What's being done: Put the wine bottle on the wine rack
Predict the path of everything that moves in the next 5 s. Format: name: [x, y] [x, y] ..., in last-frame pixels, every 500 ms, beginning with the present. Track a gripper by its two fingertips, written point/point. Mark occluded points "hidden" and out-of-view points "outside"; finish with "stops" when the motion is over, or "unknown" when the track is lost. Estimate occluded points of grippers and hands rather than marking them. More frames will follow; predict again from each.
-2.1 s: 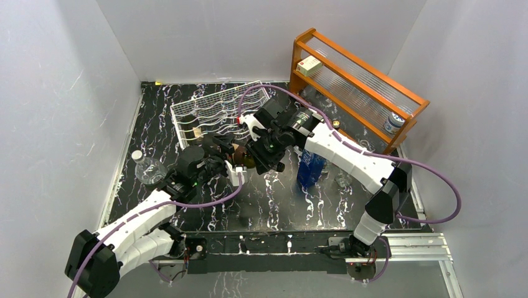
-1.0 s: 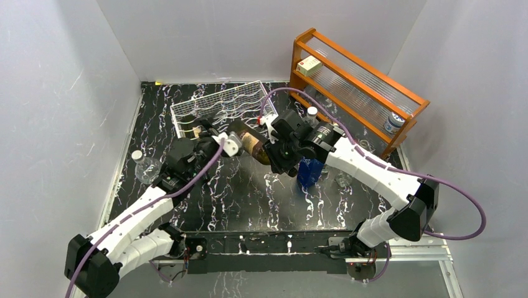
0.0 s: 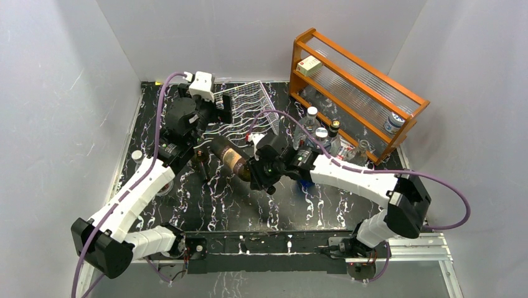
dark wine bottle with tan label: [236, 161] [233, 162] [232, 162] [228, 153] [221, 145] [215, 140] [212, 138] stops
robot's left gripper: [203, 94]/[231, 99] [200, 96]/[227, 100] [200, 99]/[227, 102] [200, 101]/[227, 104] [193, 103]/[220, 104] [184, 102]/[212, 101] stops
robot's right gripper: [252, 186]/[259, 182] [248, 189]/[255, 185] [245, 186]/[253, 183] [232, 175]/[240, 173] [222, 168]/[230, 166] [216, 161]/[223, 160] [214, 159]/[221, 158] [209, 157]/[223, 157] [208, 156]/[226, 155] [219, 150]/[238, 147] [246, 130]/[268, 122]

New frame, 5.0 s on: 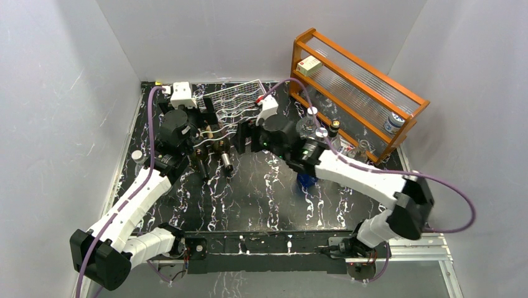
blue square bottle: [312, 162] [312, 162] [312, 162] [312, 162] [311, 162] [309, 162] [300, 163] [290, 164] [283, 166] [279, 166] [276, 166]
robot's left gripper: [182, 103]/[210, 101] [193, 103]/[220, 105] [228, 110]/[248, 126] [233, 112]/[251, 130] [234, 112]/[251, 130] [234, 112]/[251, 130] [246, 121]/[260, 141] [264, 147]/[275, 166] [270, 161]/[278, 180] [273, 163]/[280, 182] [274, 161]/[282, 180]
robot's right gripper: [232, 138]/[252, 132] [278, 117]/[304, 111] [306, 126]/[334, 124] [303, 138]/[331, 135] [303, 145]/[328, 141] [304, 146]/[324, 141] [297, 143]/[316, 140] [287, 145]/[304, 143] [284, 147]/[301, 146] stops

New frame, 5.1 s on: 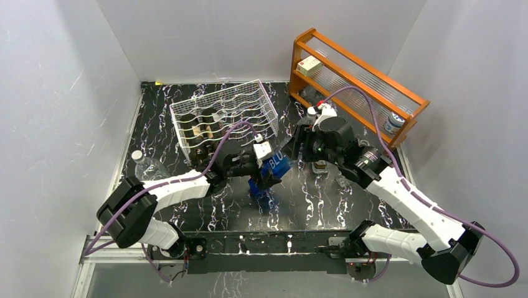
blue square bottle: [276, 166] [276, 165] [276, 162] [271, 152] [266, 147] [261, 144] [257, 141] [259, 144] [260, 147] [270, 155] [272, 166]
robot's left gripper: [275, 162]/[281, 180] [273, 162]/[279, 181] [274, 159]/[279, 174] [263, 143]/[267, 159] [259, 132]/[261, 147] [259, 131]/[260, 146] [261, 131]/[260, 145] [261, 131]/[259, 144] [260, 127]/[258, 149] [252, 127]/[255, 152] [233, 122]/[250, 148]
robot's right gripper: [283, 148]/[299, 148] [284, 148]/[300, 148] [285, 147]/[300, 147] [289, 143]/[309, 137] [290, 132]/[312, 121] [277, 150]/[296, 137] [269, 164]/[285, 153] [270, 165]/[283, 156] [272, 161]/[285, 153] [276, 163]/[289, 154] [288, 179]/[301, 171]

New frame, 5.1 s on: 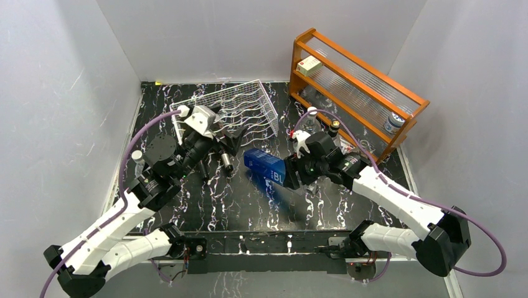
blue square bottle: [273, 169] [270, 164] [267, 160] [263, 162] [259, 162] [257, 158] [253, 148] [246, 137] [242, 134] [239, 132] [238, 131]
robot's left gripper: [222, 107]/[248, 124] [224, 113]/[249, 127] stops
robot's right gripper: [284, 183]/[297, 175] [278, 176]/[291, 170] [274, 174]/[286, 168] [269, 173]/[282, 168] [265, 173]/[279, 167] [265, 169]/[279, 163] [253, 159]/[267, 155] [243, 151]/[258, 147] [240, 146]/[254, 144] [238, 145]/[252, 142] [233, 138]/[253, 136]

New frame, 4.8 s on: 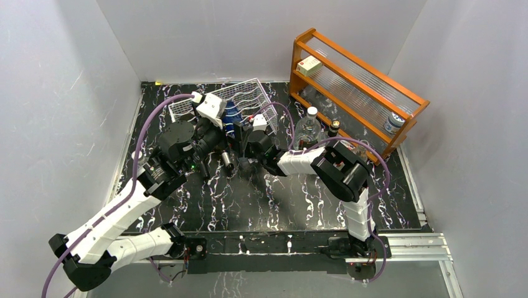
clear glass bottle with dark label: [324, 152] [324, 152] [324, 152] [324, 152] [324, 152] [324, 152] [324, 152] [321, 156] [303, 163] [289, 161] [276, 156]
robot's left gripper: [226, 112]/[252, 126] [225, 113]/[251, 126] [218, 110]/[245, 123] [215, 117]/[242, 131] [227, 126]/[251, 139] [229, 127]/[253, 140] [231, 129]/[255, 142] [246, 139]/[266, 154] [259, 153]/[275, 169] [262, 163]/[275, 181] [264, 163]/[275, 180]
robot's right gripper: [237, 145]/[252, 143] [232, 134]/[252, 132] [241, 121]/[263, 119] [287, 105]/[313, 103] [326, 110]/[353, 111] [326, 124]/[342, 124] [328, 130]/[337, 130] [322, 135]/[331, 134] [303, 144]/[311, 142] [290, 141]/[297, 141] [287, 137]/[293, 138]

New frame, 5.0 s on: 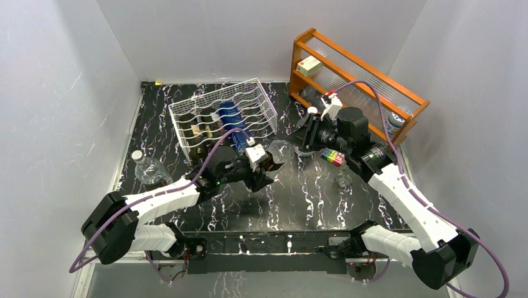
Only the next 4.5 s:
clear glass bottle with dark label: [276, 156] [271, 155] [263, 151] [264, 153] [266, 153] [266, 150] [266, 151] [280, 153] [285, 158] [280, 154]
robot's left gripper: [266, 166]/[273, 179] [263, 163]/[270, 177] [252, 144]/[259, 160] [251, 139]/[254, 155] [255, 135]/[257, 150] [258, 131]/[259, 146] [257, 131]/[258, 149] [247, 129]/[255, 155] [229, 121]/[251, 141] [220, 122]/[245, 135]
robot's right gripper: [286, 137]/[292, 137] [285, 137]/[291, 137] [281, 139]/[294, 132] [280, 146]/[293, 134] [274, 159]/[285, 145] [270, 164]/[280, 152] [270, 165]/[281, 154] [282, 167]/[296, 157] [286, 174]/[302, 165] [279, 165]/[294, 157]

